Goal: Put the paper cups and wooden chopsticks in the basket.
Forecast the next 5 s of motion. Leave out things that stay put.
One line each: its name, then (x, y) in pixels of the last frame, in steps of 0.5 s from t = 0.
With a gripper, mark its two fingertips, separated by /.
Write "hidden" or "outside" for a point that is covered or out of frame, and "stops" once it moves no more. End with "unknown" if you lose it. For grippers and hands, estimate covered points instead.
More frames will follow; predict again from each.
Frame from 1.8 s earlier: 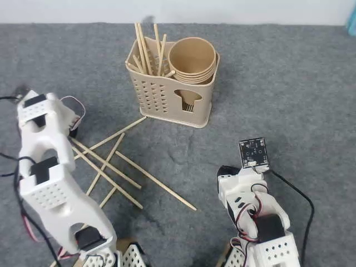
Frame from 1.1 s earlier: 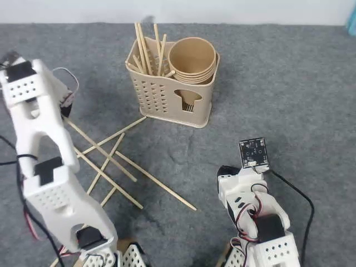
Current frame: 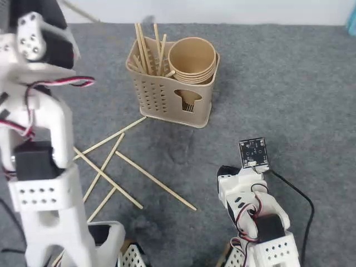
wooden chopstick: (62, 1) (116, 14) (141, 45) (152, 70) (156, 78) stops
wooden chopstick: (106, 176) (106, 176) (106, 176) (106, 176) (106, 176) (106, 176) (106, 176) (106, 176) (105, 175) (104, 169) (102, 163)
left gripper: outside outside (128, 17)/(135, 16) (145, 32)/(168, 33) (61, 12)/(92, 1) (57, 94)/(82, 82) (56, 160)/(75, 147) (64, 161)/(80, 148) (64, 155)/(76, 144) (63, 148)/(70, 142) (60, 142)/(64, 138)

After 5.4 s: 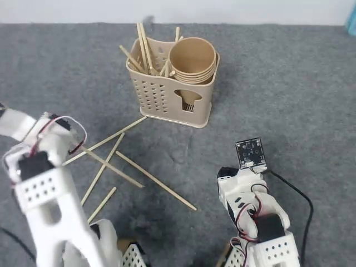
wooden chopstick: (156, 78) (156, 78) (156, 78) (156, 78) (156, 78) (156, 78) (156, 78) (156, 78) (159, 71) (159, 65) (157, 65)
wooden chopstick: (96, 157) (48, 121) (79, 59) (114, 11) (137, 36) (146, 62) (146, 63) (146, 63) (148, 57) (149, 55) (146, 60)
stack of brown paper cups: (192, 67) (192, 67) (192, 67) (192, 67) (192, 67) (192, 67) (192, 67) (192, 67) (194, 60) (195, 59) (193, 64)
left gripper: (55, 133)/(59, 130) (5, 93)/(11, 88) (48, 37)/(55, 35) outside (120, 1)/(127, 0) (111, 16)/(146, 15) (106, 64)/(136, 64) (102, 111)/(126, 112) (116, 120)/(135, 124) (125, 123)/(137, 128) (110, 128)/(115, 130)

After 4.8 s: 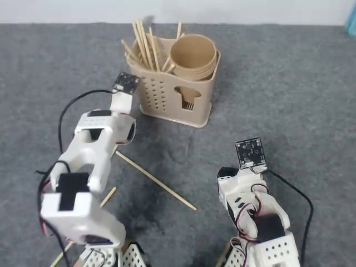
wooden chopstick: hidden hidden hidden hidden (36, 95) (93, 109) (147, 179) (135, 196) stops
left gripper: (122, 130)/(127, 132) (93, 126)/(97, 127) (63, 122)/(68, 121) (27, 107)/(32, 105) (14, 79)/(19, 77) (51, 39)/(58, 38) (73, 11)/(79, 11) (67, 50)/(73, 48) (99, 131)/(114, 124) (111, 141)/(125, 136) (122, 152)/(137, 147)

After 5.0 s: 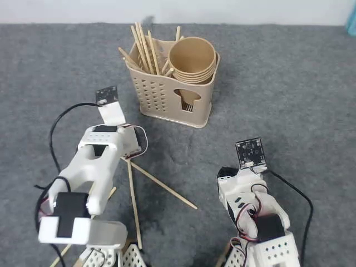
wooden chopstick: (133, 196) (136, 194) (123, 170) (105, 131) (98, 56) (108, 14) (135, 27) (143, 46) (146, 57) (150, 68) (152, 75)
left gripper: (122, 152)/(137, 147) (124, 148)/(129, 147) (105, 123)/(110, 122) (83, 98)/(88, 96) outside outside outside (114, 20)/(123, 18) (76, 71)/(87, 65) (37, 121)/(51, 111) (12, 178)/(26, 165)
right gripper: (220, 170)/(224, 167) (220, 170)/(224, 167) (220, 170)/(224, 167) (220, 170)/(224, 167) (220, 170)/(224, 167) (220, 170)/(224, 167) (220, 170)/(224, 167) (220, 170)/(224, 168) (220, 170)/(224, 168) (220, 171)/(224, 168) (212, 172)/(216, 169)

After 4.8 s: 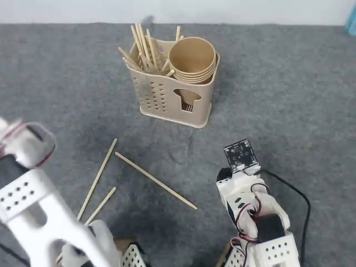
wooden chopstick: (156, 181) (156, 181) (156, 181) (156, 181) hidden hidden hidden hidden hidden hidden (159, 41)
left gripper: (14, 151)/(30, 139) (10, 217)/(21, 204) (10, 222)/(19, 209) (10, 221)/(19, 208) (9, 223)/(18, 210) (10, 223)/(19, 209) (11, 221)/(21, 208) stops
right gripper: (220, 171)/(224, 169) (200, 173)/(204, 170) (166, 181)/(171, 174) (129, 166)/(139, 152) (122, 163)/(128, 154) (125, 155)/(128, 152) (135, 145)/(138, 142) outside outside outside outside

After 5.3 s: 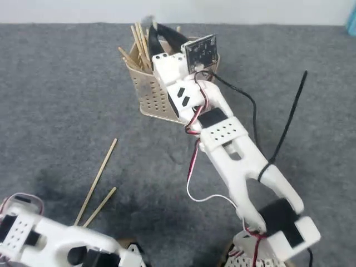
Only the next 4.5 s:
wooden chopstick: (160, 56) (159, 63) (159, 70) stops
wooden chopstick: (96, 182) (96, 182) (96, 182) (96, 182) (96, 182) (96, 182) (96, 182) (98, 183) (91, 175) (83, 162)
left gripper: (13, 221)/(22, 207) (14, 220)/(24, 206) (19, 213)/(30, 200) (38, 185)/(54, 174) (65, 162)/(85, 156) (94, 148)/(113, 149) (102, 143)/(117, 145) (109, 144)/(115, 146) (102, 134)/(107, 136) (81, 111)/(86, 111)
right gripper: (151, 25)/(157, 23) (177, 54)/(184, 52) (201, 86)/(208, 83) (215, 130)/(220, 128) (224, 157)/(227, 155) stops

